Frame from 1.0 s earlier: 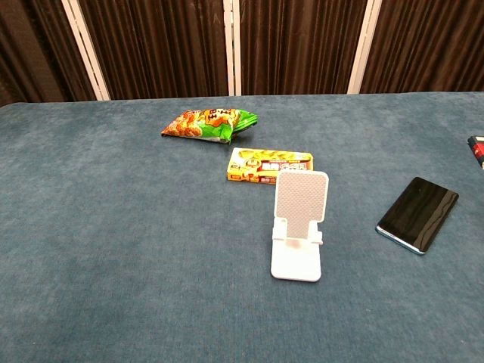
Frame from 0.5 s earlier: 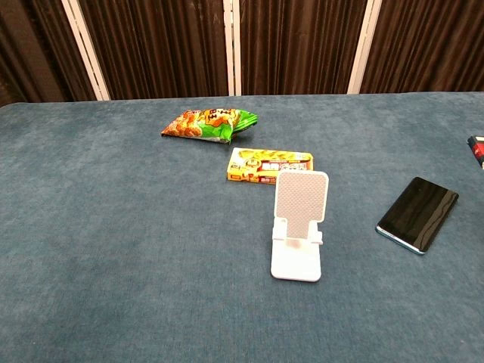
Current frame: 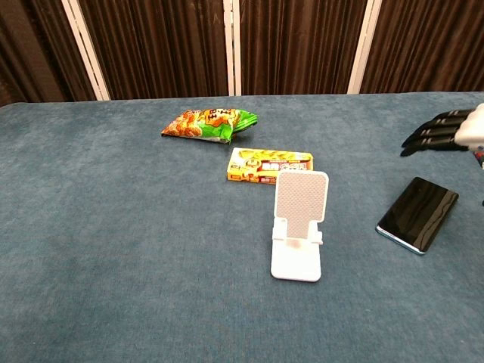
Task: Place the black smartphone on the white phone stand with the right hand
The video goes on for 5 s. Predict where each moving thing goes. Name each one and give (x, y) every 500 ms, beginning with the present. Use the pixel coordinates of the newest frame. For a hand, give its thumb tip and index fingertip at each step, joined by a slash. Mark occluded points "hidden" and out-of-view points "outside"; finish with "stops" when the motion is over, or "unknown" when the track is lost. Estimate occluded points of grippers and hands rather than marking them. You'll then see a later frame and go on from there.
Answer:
black smartphone: (418, 215) (418, 215) (418, 215) (431, 212) (444, 181) (420, 138) (355, 126) (316, 143) (309, 162) (309, 175) (307, 178)
white and black robot hand: (482, 203)/(402, 154) (466, 224)/(385, 191) (462, 228)/(386, 201) (465, 224)/(395, 197) (476, 195)/(414, 168) (450, 151)/(385, 129) (385, 135)/(319, 124) (343, 158)/(275, 151) (335, 180)/(266, 174) (334, 195)/(268, 190) (333, 201)/(265, 196)

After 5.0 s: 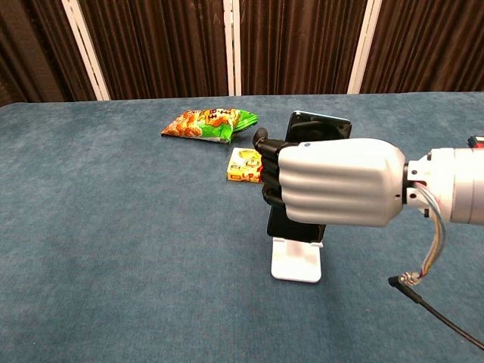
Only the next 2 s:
black smartphone: (307, 178) (284, 177) (301, 178) stops
white and black robot hand: (333, 201)/(265, 196) (333, 206)/(252, 194) (349, 191)/(267, 168) (441, 123)/(348, 67) outside

